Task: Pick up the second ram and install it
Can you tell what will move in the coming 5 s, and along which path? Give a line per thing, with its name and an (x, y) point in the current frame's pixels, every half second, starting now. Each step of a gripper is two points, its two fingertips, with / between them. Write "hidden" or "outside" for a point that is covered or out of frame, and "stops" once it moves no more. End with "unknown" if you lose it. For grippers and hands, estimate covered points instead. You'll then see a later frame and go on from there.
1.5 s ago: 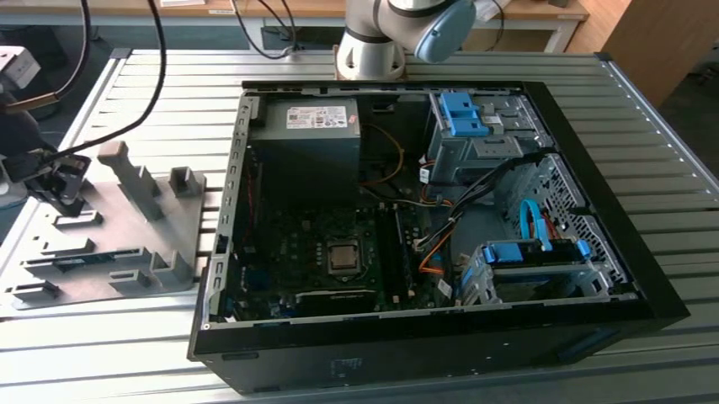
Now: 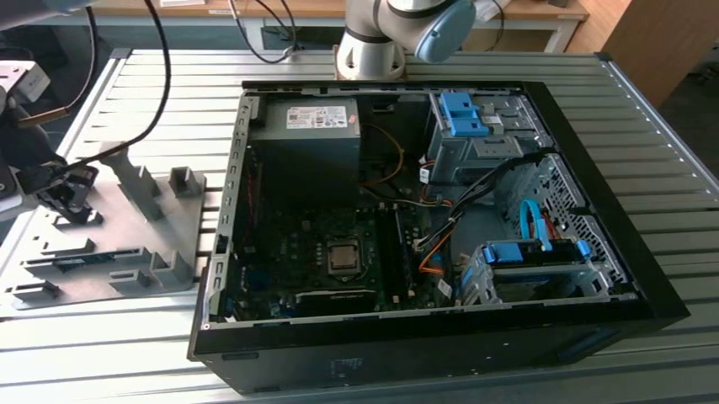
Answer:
gripper: (87, 226)/(86, 226) (89, 229)/(89, 229) (92, 232)/(92, 232) (93, 236)/(93, 236) (89, 244)/(89, 244) (86, 252)/(86, 252) (84, 259)/(83, 259) stops

